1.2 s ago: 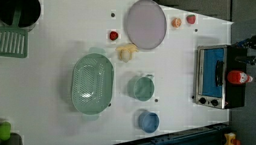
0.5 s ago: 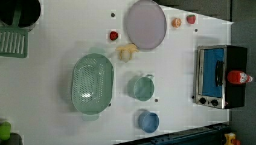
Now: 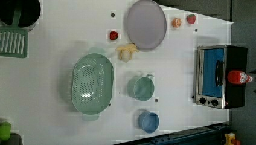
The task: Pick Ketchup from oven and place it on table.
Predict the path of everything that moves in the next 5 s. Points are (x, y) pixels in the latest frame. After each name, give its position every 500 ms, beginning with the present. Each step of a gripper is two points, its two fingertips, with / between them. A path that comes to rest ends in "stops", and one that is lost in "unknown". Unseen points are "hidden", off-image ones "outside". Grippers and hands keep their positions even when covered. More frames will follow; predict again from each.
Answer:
red ketchup bottle: (239, 77) (239, 77) (240, 79) (241, 80) (244, 76) (250, 70) (223, 70) (200, 75) (178, 80) (168, 81) (168, 76)
black two-finger gripper: (249, 72)/(253, 79) (253, 72)/(253, 79) (245, 71)/(246, 88) (241, 73)/(243, 89) (243, 69)/(245, 83) (248, 63)/(251, 78) (221, 61)/(225, 78) (198, 67)/(202, 82) (176, 73)/(179, 86) (180, 70)/(182, 85) (208, 59)/(210, 78)

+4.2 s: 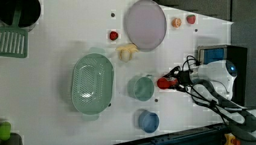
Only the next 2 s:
red ketchup bottle: (168, 83) (168, 79) (168, 74) (168, 72) (168, 72)
black two-finger gripper: (165, 76)/(168, 88) (193, 65)/(196, 82) (222, 53)/(223, 76) (249, 52)/(250, 77) (238, 54)/(242, 78)

